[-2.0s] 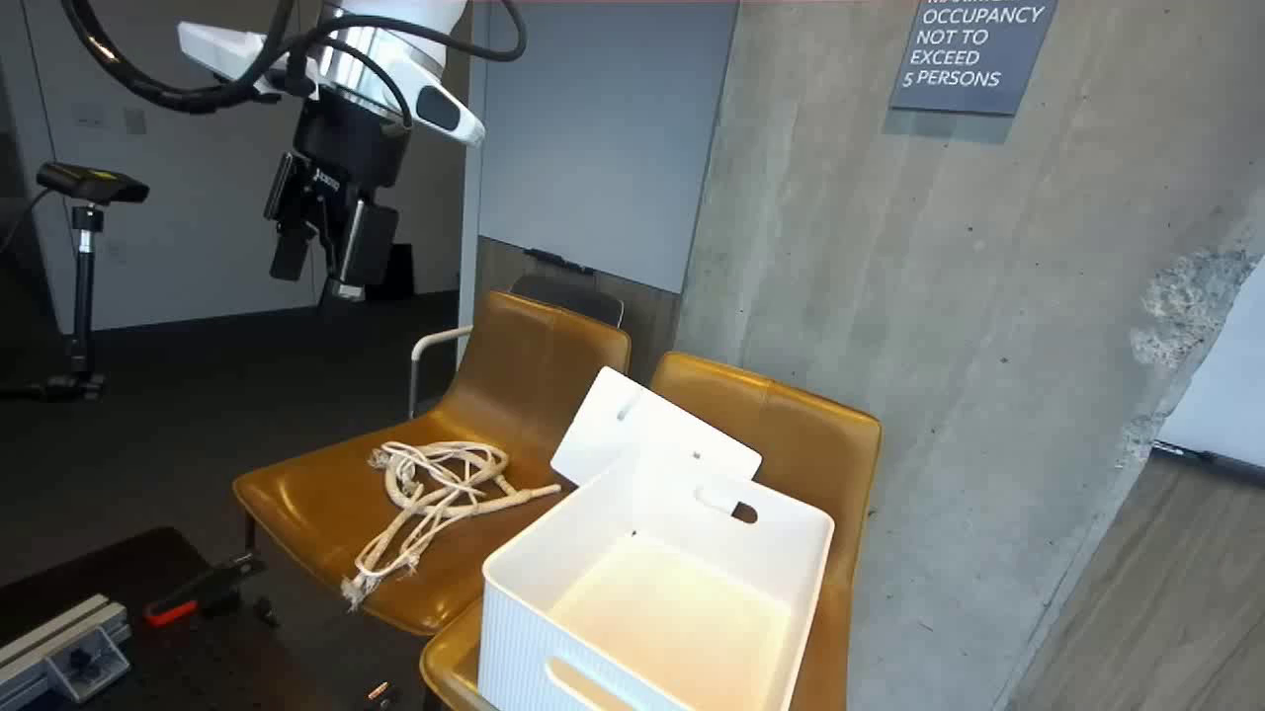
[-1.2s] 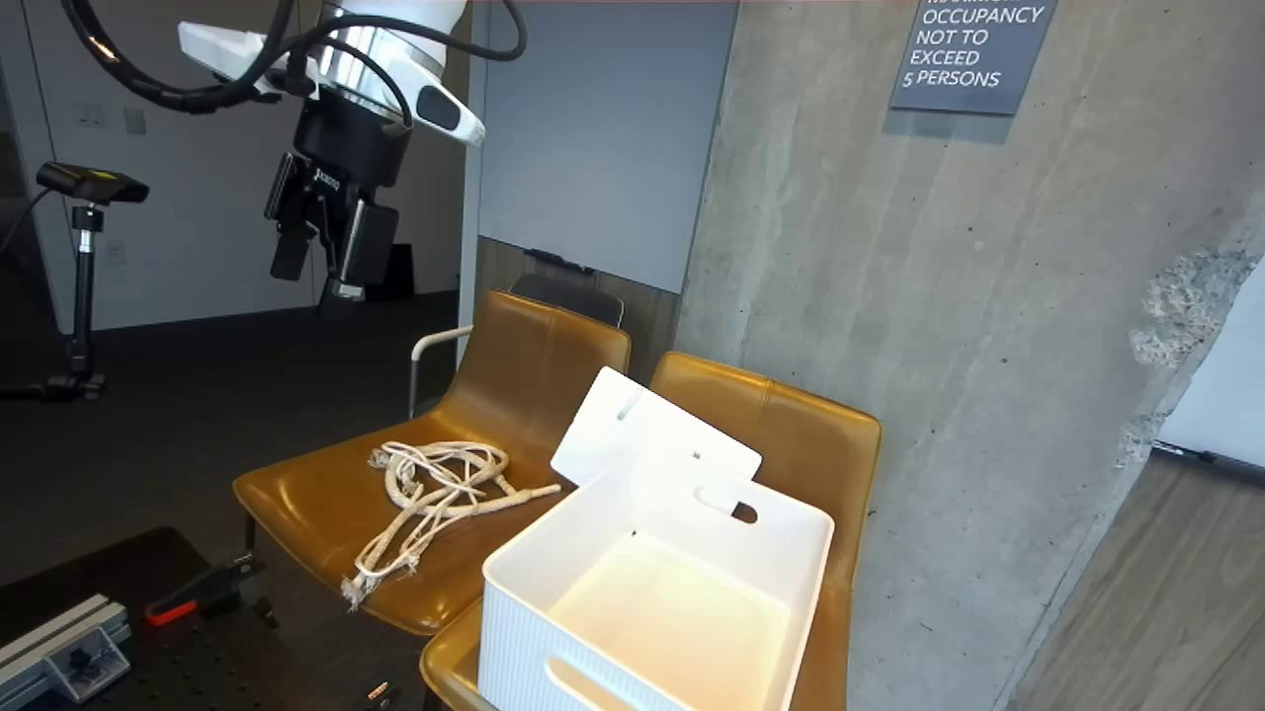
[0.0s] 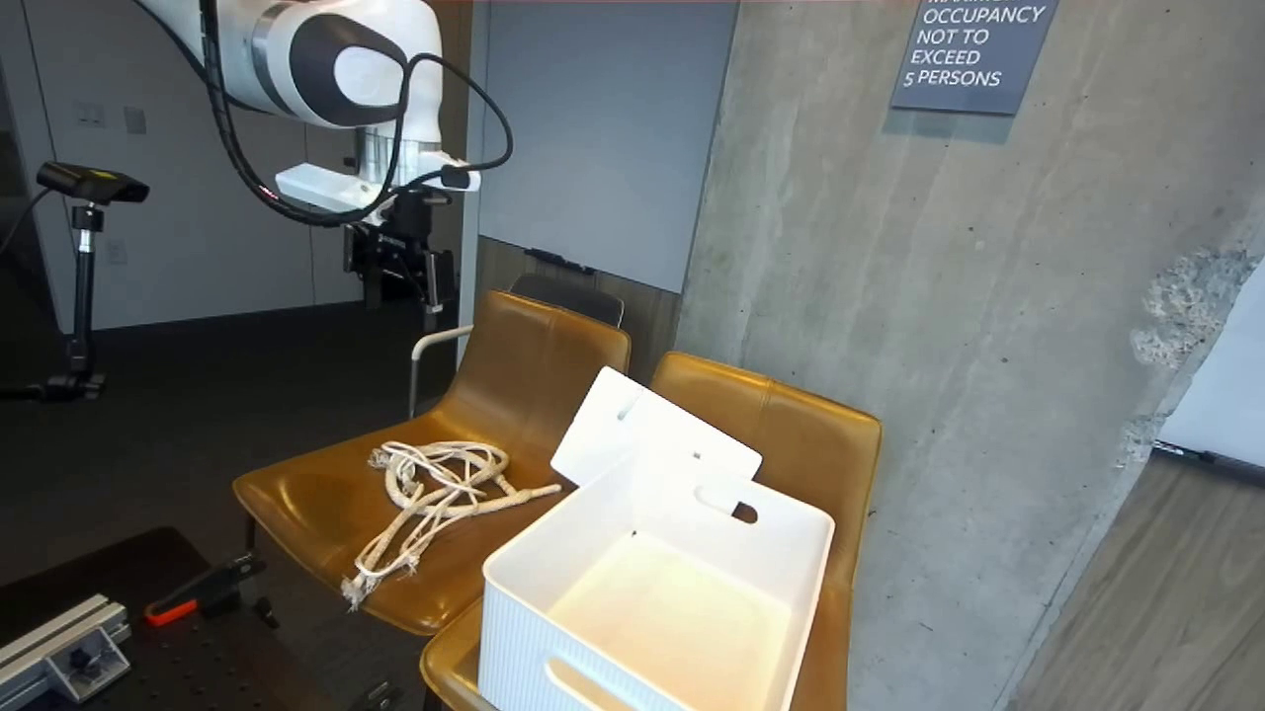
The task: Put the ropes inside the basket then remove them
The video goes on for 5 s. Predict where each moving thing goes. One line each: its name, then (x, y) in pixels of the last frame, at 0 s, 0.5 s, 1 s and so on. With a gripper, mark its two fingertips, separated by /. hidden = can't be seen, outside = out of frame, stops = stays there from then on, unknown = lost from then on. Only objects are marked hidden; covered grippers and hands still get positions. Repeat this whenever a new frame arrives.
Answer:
white rope bundle: (433, 504) (433, 504) (433, 504) (433, 504) (433, 507) (433, 506) (454, 479) (523, 407) (609, 321) (694, 235) (780, 237)
gripper: (428, 328)/(377, 308) (493, 360)/(445, 353) (494, 418)/(449, 419) (492, 486)/(448, 486) (493, 511)/(461, 510) (480, 503)/(474, 503) (490, 438)/(490, 438) (538, 328)/(538, 328) (626, 203)/(626, 203) (759, 49)/(759, 49) outside

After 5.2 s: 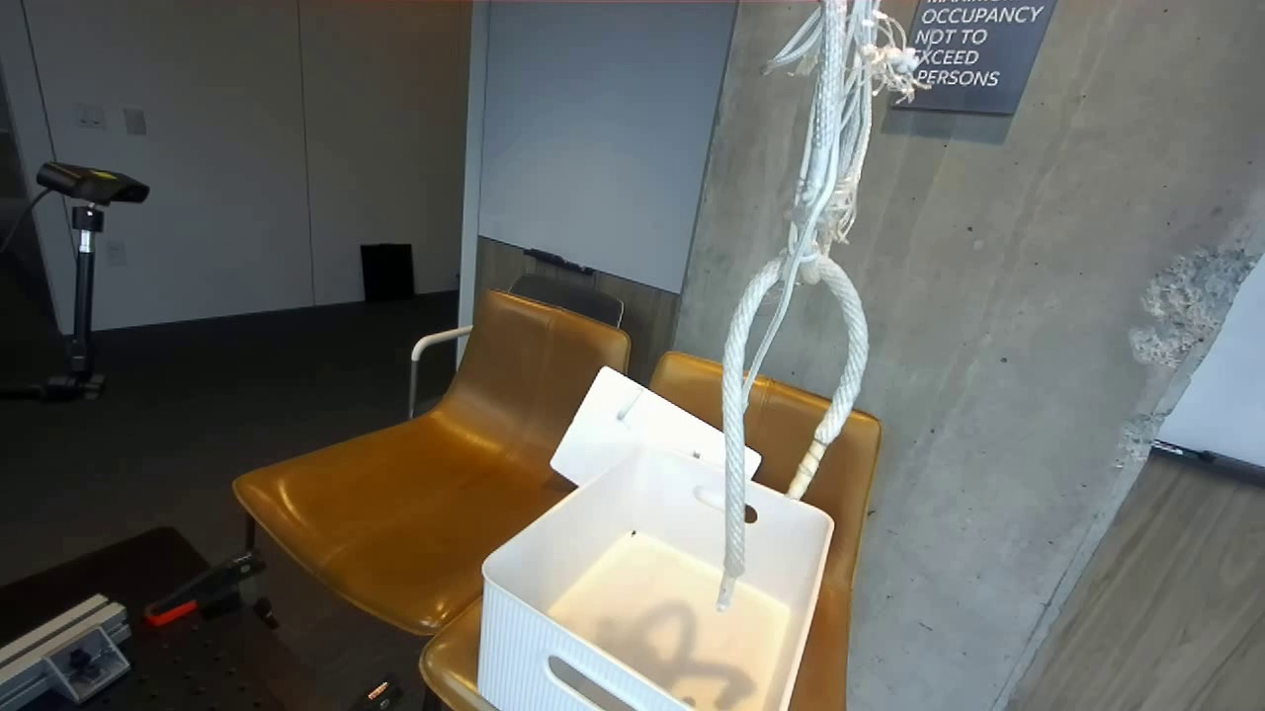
white rope bundle: (814, 247) (791, 276) (765, 292) (746, 346) (711, 413) (667, 481) (654, 504) (652, 563) (650, 628) stops
gripper: outside (892, 82)/(892, 82) (821, 96)/(821, 96) (807, 186)/(807, 186) (759, 255)/(759, 255) (718, 361)/(718, 361) (683, 404)/(683, 404) (698, 406)/(669, 396) (719, 424)/(648, 401) (698, 502)/(627, 475) (670, 588)/(603, 555)

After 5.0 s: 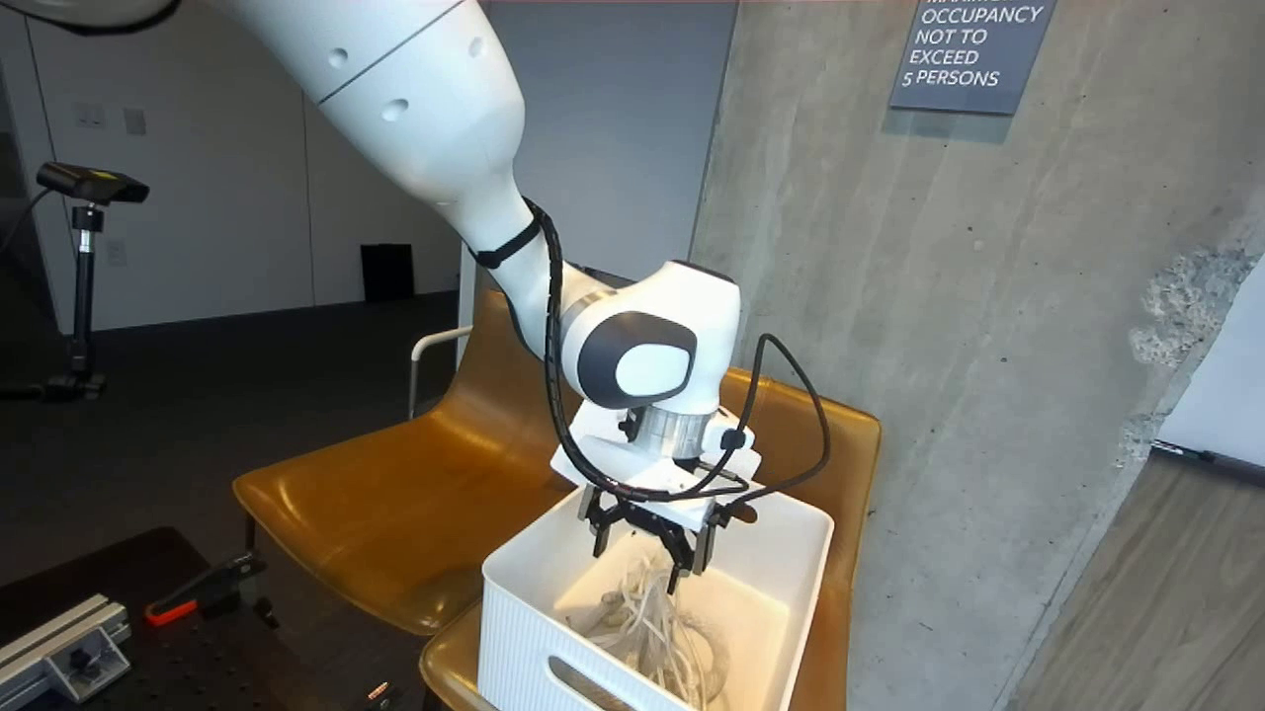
white rope bundle: (650, 628) (650, 632) (650, 642) (653, 648) (662, 631) (677, 560) (607, 391) (500, 269) (358, 213) (404, 265) (434, 343)
gripper: (670, 588)/(603, 555) (668, 650)/(597, 625) (671, 670)/(601, 656) (648, 688)/(607, 678) (645, 653)/(644, 653) (674, 502)/(674, 502) (608, 315)/(608, 315) (489, 166)/(489, 166) (391, 133)/(391, 133) (401, 166)/(401, 166) (469, 207)/(468, 207)

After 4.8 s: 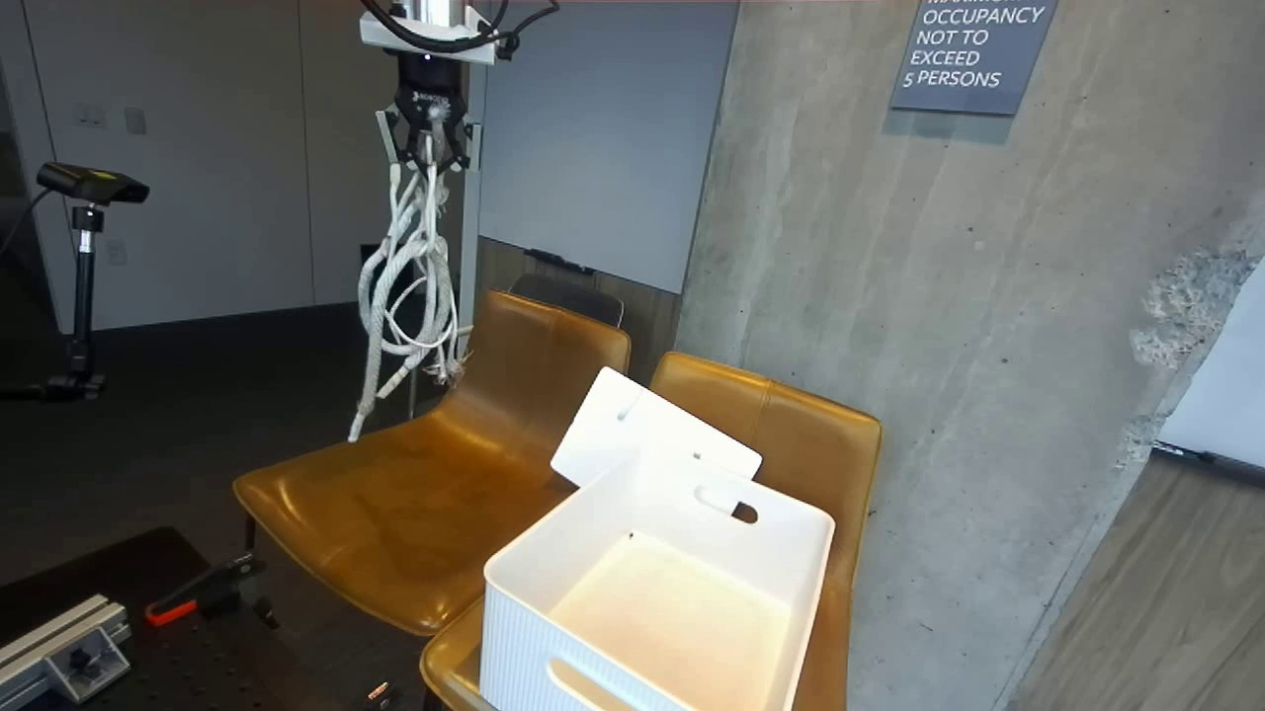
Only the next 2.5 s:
white rope bundle: (409, 286) (470, 429) (470, 508) stops
gripper: (436, 190)/(436, 190) (481, 213)/(459, 211) (454, 215)/(394, 208) (470, 218)/(401, 207) stops

